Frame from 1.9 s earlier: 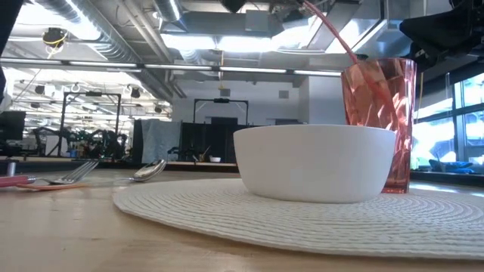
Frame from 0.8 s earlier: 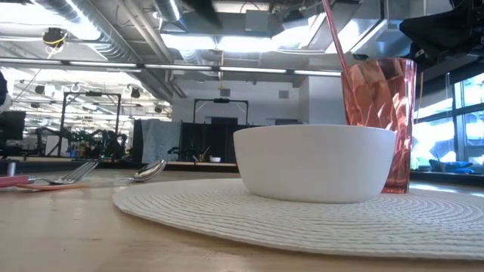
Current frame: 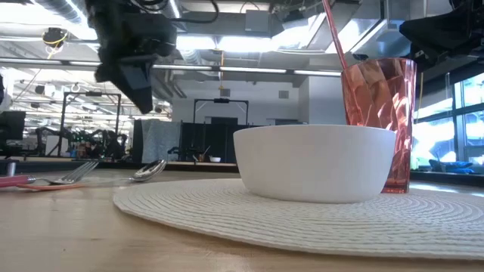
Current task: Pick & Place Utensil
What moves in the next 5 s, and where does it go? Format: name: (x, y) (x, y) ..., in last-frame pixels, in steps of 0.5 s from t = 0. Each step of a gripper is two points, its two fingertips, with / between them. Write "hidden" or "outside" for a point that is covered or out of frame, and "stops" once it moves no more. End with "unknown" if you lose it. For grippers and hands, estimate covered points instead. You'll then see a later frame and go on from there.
orange-handled spoon: (97, 180) (97, 180) (97, 180) (108, 179) (173, 130) (227, 87) (257, 95) (282, 114) (304, 134) (316, 150) hidden
pink-handled fork: (42, 178) (42, 178) (42, 178) (30, 178) (25, 178) stops
pink straw: (350, 86) (350, 86) (350, 86) (355, 86) (360, 86) stops
white bowl: (315, 162) (315, 162) (315, 162) (319, 162) stops
red translucent cup: (380, 125) (380, 125) (380, 125) (383, 125) (389, 125) stops
round woven placemat: (315, 212) (315, 212) (315, 212) (319, 212) (324, 212) stops
robot's left gripper: (152, 113)/(153, 112) (126, 159)/(135, 157) (118, 192)/(126, 194) (133, 196)/(134, 196) (183, 143)/(183, 143) (241, 71)/(241, 71) (287, 102)/(287, 102) (296, 116)/(296, 116) (293, 121)/(292, 122) (294, 108)/(289, 112) (189, 75)/(189, 75)

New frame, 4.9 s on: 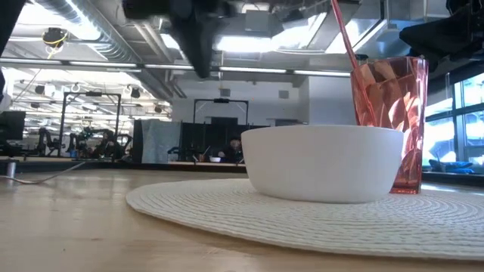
pink-handled fork: (24, 178) (24, 178) (24, 178) (24, 178) (23, 179) (70, 144) (188, 90) (277, 100) (279, 115) (282, 130) (287, 139)
robot's left gripper: (213, 81)/(211, 82) (116, 112)/(115, 111) (22, 154)/(13, 150) outside outside (69, 151)/(69, 151) (207, 82)/(207, 82) (285, 101)/(285, 101) (294, 124)/(294, 124) (292, 135)/(292, 135) (291, 138)/(290, 138)

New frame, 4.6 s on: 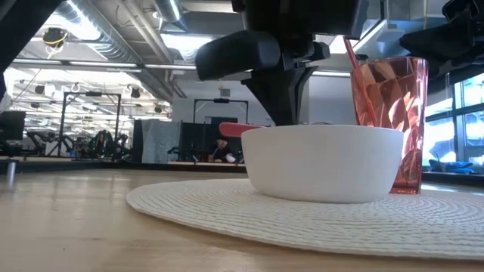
pink-handled fork: (283, 133) (288, 140) (293, 147) (296, 153) stops
robot's left gripper: (291, 136)/(291, 136) (290, 139)/(290, 139) (287, 130)/(280, 134) (236, 38)/(236, 38) (169, 33)/(169, 33) (125, 20)/(125, 20) (124, 56)/(124, 56) (127, 58)/(127, 58) stops
robot's right gripper: (404, 42)/(401, 44) (404, 43)/(401, 45) (404, 43)/(402, 45) (407, 40)/(405, 41) (408, 26)/(408, 26) (403, 26)/(403, 26) (392, 44)/(392, 44) (386, 52)/(386, 52) stops

